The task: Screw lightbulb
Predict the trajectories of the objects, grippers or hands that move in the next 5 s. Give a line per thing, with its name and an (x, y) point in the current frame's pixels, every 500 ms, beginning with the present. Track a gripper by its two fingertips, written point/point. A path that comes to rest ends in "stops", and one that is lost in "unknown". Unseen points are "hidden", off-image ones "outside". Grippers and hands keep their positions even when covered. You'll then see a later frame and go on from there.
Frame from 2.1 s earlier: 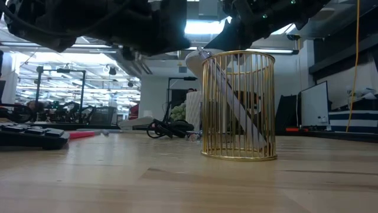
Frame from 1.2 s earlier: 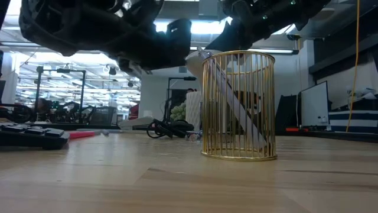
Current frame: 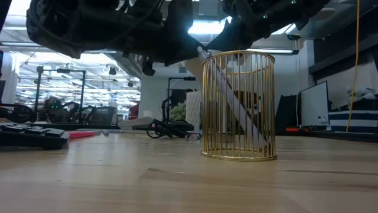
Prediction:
robot's left gripper: (206, 51)/(206, 50) (196, 56)/(197, 55) (186, 63)/(186, 63) (198, 21)/(198, 21) (209, 45)/(209, 45) (197, 56)/(197, 55) (187, 66)/(187, 66) (200, 29)/(200, 28) (206, 53)/(206, 52) (194, 58)/(194, 58) (187, 64)/(187, 64)

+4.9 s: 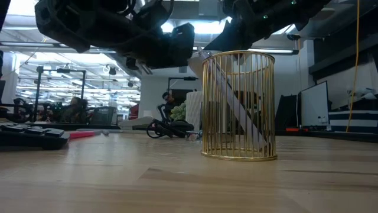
robot's left gripper: (188, 63)/(188, 63) (186, 63)/(186, 63) (185, 62)/(185, 62) (192, 46)/(192, 46) (195, 53)/(195, 53) (187, 60)/(187, 60) (180, 54)/(180, 54) (194, 49)/(194, 49) (192, 59)/(192, 59) (183, 63)/(183, 63) (175, 64)/(175, 64)
robot's right gripper: (205, 56)/(205, 56) (202, 48)/(202, 48) (219, 36)/(219, 36) (230, 55)/(230, 55) (230, 57)/(230, 57) (234, 53)/(234, 53) (235, 49)/(235, 49) (232, 60)/(232, 60) (228, 63)/(228, 63) (228, 59)/(228, 59) (232, 64)/(232, 64)

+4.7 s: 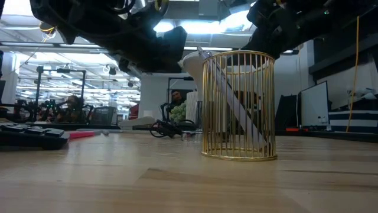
chrome lamp base: (203, 123) (203, 123) (201, 123) (199, 123) (199, 123) (198, 123) (198, 123) (198, 123) (196, 123) stops
robot's left gripper: (181, 70)/(181, 69) (175, 62)/(175, 62) (187, 64)/(188, 64) (187, 65)/(187, 65) (189, 51)/(189, 51) (189, 56)/(190, 56) (180, 57)/(180, 57) (175, 55)/(176, 55) (185, 56)/(186, 55) (175, 64)/(176, 64) (171, 66)/(171, 66)
robot's right gripper: (228, 57)/(228, 57) (234, 59)/(234, 59) (225, 60)/(225, 60) (224, 60)/(224, 60) (222, 56)/(222, 56) (221, 52)/(221, 52) (223, 49)/(223, 49) (224, 51)/(224, 51) (218, 59)/(218, 59) (217, 55)/(217, 55) (217, 49)/(217, 49)

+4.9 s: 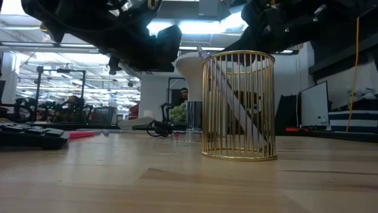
robot's left gripper: (173, 68)/(174, 68) (170, 60)/(171, 59) (184, 60)/(184, 60) (188, 57)/(188, 57) (177, 61)/(177, 61) (176, 55)/(176, 55) (177, 38)/(177, 38) (171, 10)/(171, 10) (167, 23)/(167, 23) (182, 34)/(182, 34) (175, 73)/(175, 73)
robot's right gripper: (217, 51)/(217, 51) (220, 43)/(220, 43) (216, 59)/(216, 59) (216, 59)/(216, 59) (216, 56)/(216, 56) (216, 55)/(216, 55) (225, 27)/(225, 27) outside (224, 31)/(224, 31) (221, 37)/(221, 37) (215, 43)/(215, 43)

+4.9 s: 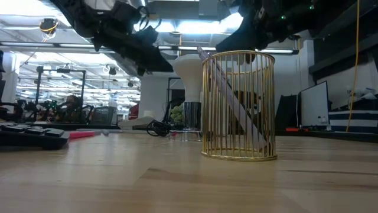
robot's left gripper: (175, 70)/(175, 70) (179, 71)/(179, 71) (180, 68)/(181, 68) (174, 74)/(174, 74) (176, 57)/(176, 57) (181, 53)/(181, 53) (177, 65)/(177, 65) (176, 66)/(176, 65) (179, 52)/(179, 52) (182, 37)/(182, 37) (176, 62)/(176, 62)
robot's right gripper: (218, 41)/(218, 41) (212, 51)/(212, 51) (215, 59)/(215, 59) (217, 66)/(217, 66) (220, 69)/(220, 69) (217, 52)/(217, 52) (209, 53)/(209, 53) (211, 61)/(211, 61) (214, 65)/(214, 65) (214, 45)/(214, 45) (211, 55)/(211, 55)

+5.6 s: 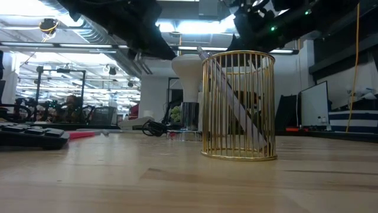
bundled black power cord: (161, 128) (162, 128) (163, 128) (163, 128) (160, 128) (151, 128) stops
robot's left gripper: (176, 60)/(176, 60) (179, 50)/(180, 50) (178, 46)/(178, 46) (182, 65)/(182, 65) (184, 58)/(184, 58) (189, 42)/(189, 42) (177, 52)/(177, 52) (173, 65)/(173, 65) (173, 64)/(173, 64) (172, 63)/(172, 63) (168, 50)/(168, 50)
robot's right gripper: (214, 60)/(214, 60) (214, 62)/(214, 62) (213, 25)/(213, 25) (210, 52)/(210, 52) (212, 60)/(212, 60) (213, 60)/(213, 60) (211, 49)/(211, 49) (207, 60)/(207, 60) (210, 67)/(210, 67) (209, 67)/(209, 67) (218, 60)/(218, 60)

